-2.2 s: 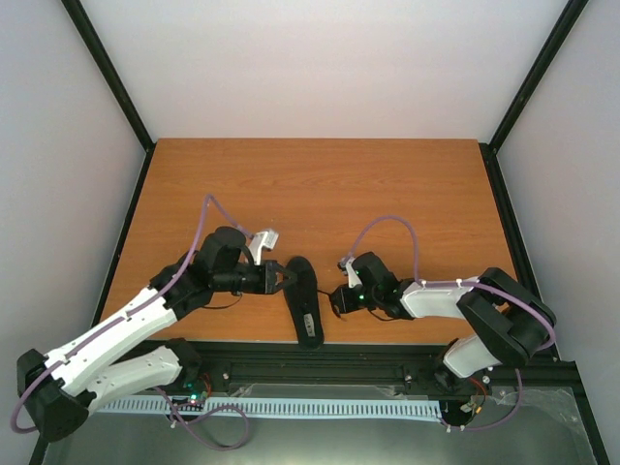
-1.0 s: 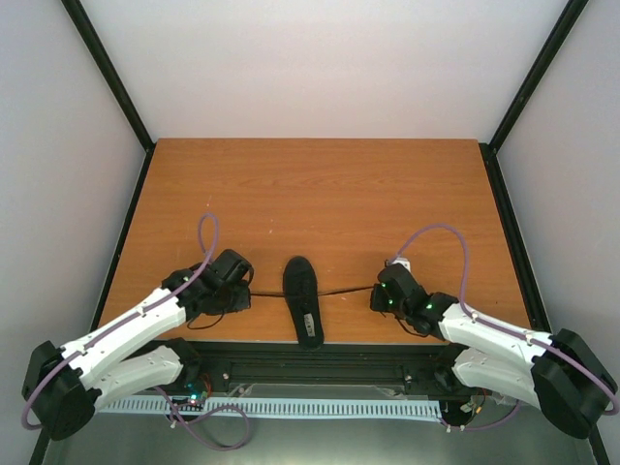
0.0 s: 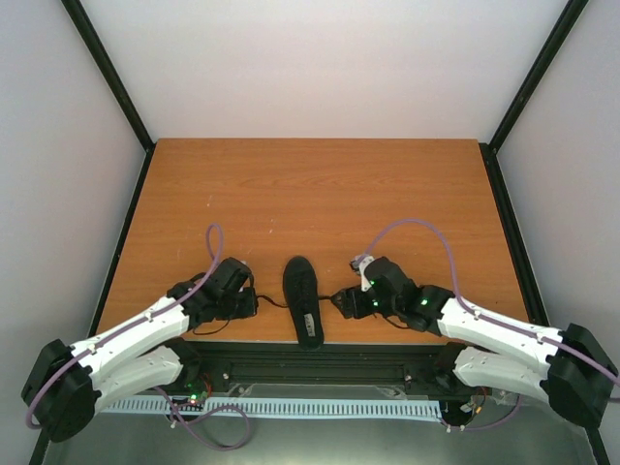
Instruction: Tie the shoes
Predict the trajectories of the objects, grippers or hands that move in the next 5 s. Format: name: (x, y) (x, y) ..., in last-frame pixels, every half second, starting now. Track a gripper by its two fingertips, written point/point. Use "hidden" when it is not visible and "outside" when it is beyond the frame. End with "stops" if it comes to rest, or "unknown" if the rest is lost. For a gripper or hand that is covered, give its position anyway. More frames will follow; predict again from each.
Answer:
black shoe with laces: (304, 301) (304, 299) (305, 293) (315, 271) (319, 263) stops
robot's left gripper: (249, 304)/(256, 303) (234, 298)/(266, 293) (234, 280)/(266, 277) (247, 261)/(280, 266) (276, 269)/(302, 282) (294, 275)/(306, 283) (299, 274)/(307, 279) (305, 274)/(305, 274) (312, 264)/(312, 264) (314, 259)/(314, 259) (313, 258)/(313, 258)
robot's right gripper: (332, 299)/(353, 292) (309, 319)/(330, 310) (314, 300)/(316, 300) (318, 270)/(337, 271) (326, 268)/(357, 264) (339, 273)/(365, 268) (346, 276)/(373, 273) (357, 282)/(386, 283) (362, 289)/(382, 290) (374, 285)/(375, 285) (330, 215)/(331, 215)

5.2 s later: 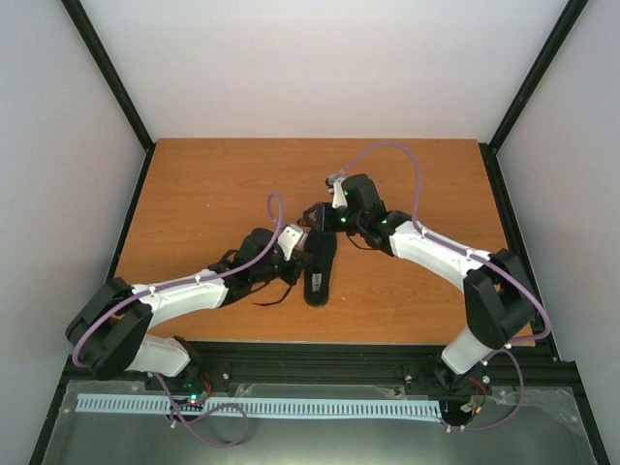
robot's left gripper: (312, 258)/(312, 258) (317, 257)/(317, 257) (322, 257)/(322, 257) (321, 257)/(321, 257) (321, 255)/(321, 255) (320, 254)/(320, 254) (288, 238)/(313, 250) (275, 245)/(295, 251) (291, 237)/(303, 242) (296, 240)/(296, 240) (287, 256)/(287, 256)
robot's right gripper: (304, 215)/(315, 215) (327, 247)/(350, 245) (316, 270)/(329, 263) (311, 267)/(323, 262) (310, 266)/(319, 262) (315, 261)/(316, 261) (319, 258)/(320, 258) (319, 257)/(320, 257) (319, 256)/(319, 256) (318, 257)/(319, 257) (312, 249)/(313, 249)

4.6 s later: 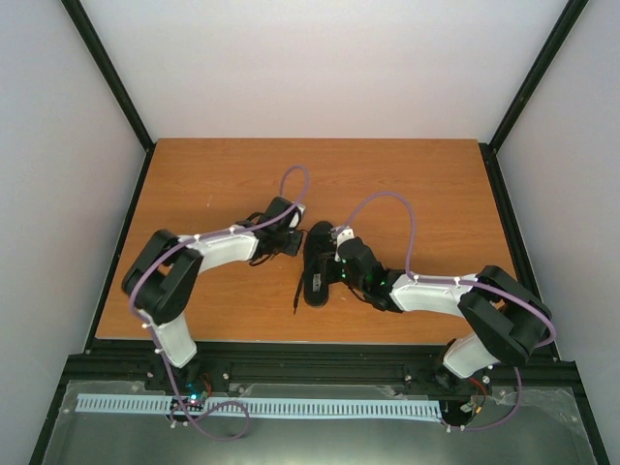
robot's left gripper: (293, 238)/(293, 238) (296, 278)/(296, 278) (323, 292)/(323, 292) (324, 296)/(338, 300) (290, 259)/(312, 262) (305, 249)/(320, 249) (309, 253)/(318, 253) (312, 252)/(312, 252) (311, 264)/(311, 264) stops
robot's right gripper: (318, 257)/(318, 256) (313, 251)/(313, 251) (314, 255)/(314, 255) (315, 256)/(316, 255) (315, 260)/(316, 259) (313, 263)/(313, 262) (312, 264)/(313, 264) (311, 265)/(316, 263) (324, 285)/(335, 279) (321, 290)/(330, 284) (322, 293)/(328, 290)

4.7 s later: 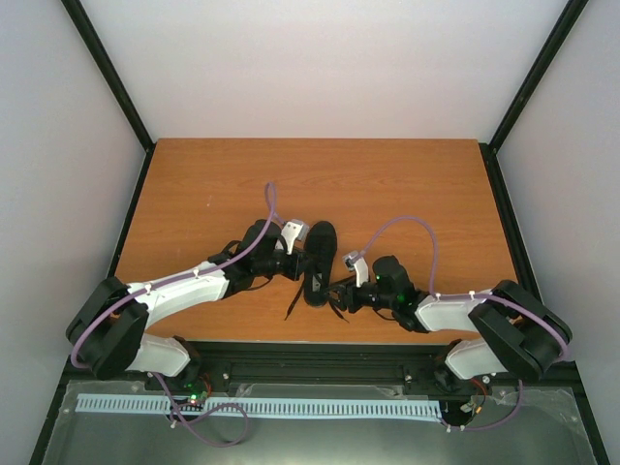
robot's left gripper: (314, 258)/(314, 258) (312, 260)/(313, 260) (307, 267)/(307, 267) (305, 276)/(305, 276) (303, 285)/(309, 288) (294, 257)/(307, 262) (301, 268)/(307, 269) (306, 267)/(310, 268) (308, 262)/(308, 262) stops
robot's right gripper: (321, 292)/(329, 287) (323, 292)/(325, 291) (336, 285)/(336, 285) (332, 266)/(332, 265) (324, 267)/(324, 267) (324, 268)/(325, 268) (324, 269)/(324, 269) (323, 270)/(324, 270) (323, 268)/(323, 268) (315, 263)/(316, 262) (311, 265)/(312, 265)

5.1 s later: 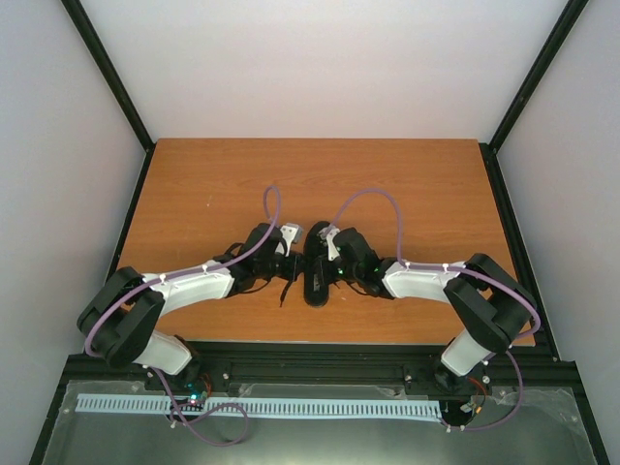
robot's left gripper: (306, 260)/(306, 260) (309, 264)/(309, 264) (298, 254)/(309, 257) (291, 257)/(301, 258) (299, 261)/(308, 262) (301, 260)/(309, 261) (301, 260)/(309, 261) (304, 260)/(311, 261) (310, 263)/(313, 263) (308, 264)/(308, 264) (303, 261)/(303, 261)
robot's right gripper: (310, 265)/(311, 265) (310, 265)/(310, 265) (310, 265)/(311, 265) (310, 265)/(311, 265) (310, 265)/(311, 265) (310, 265)/(311, 265) (310, 265)/(311, 265) (310, 266)/(311, 265) (312, 267)/(313, 267) (312, 265)/(314, 265) (322, 265)/(326, 264)

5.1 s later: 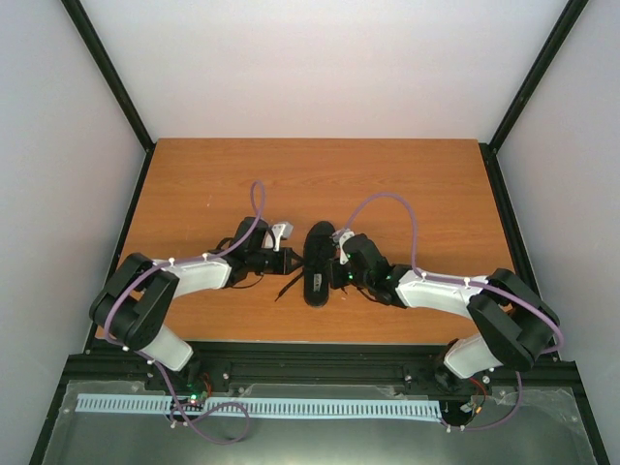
robot's right gripper: (323, 266)/(326, 265) (319, 267)/(321, 267) (317, 265)/(317, 265) (313, 263)/(314, 263) (312, 262)/(313, 262) (312, 262)/(313, 261) (313, 261)/(313, 261) (313, 261)/(314, 261) (312, 261)/(316, 260) (309, 262)/(327, 255) (307, 264)/(309, 262)

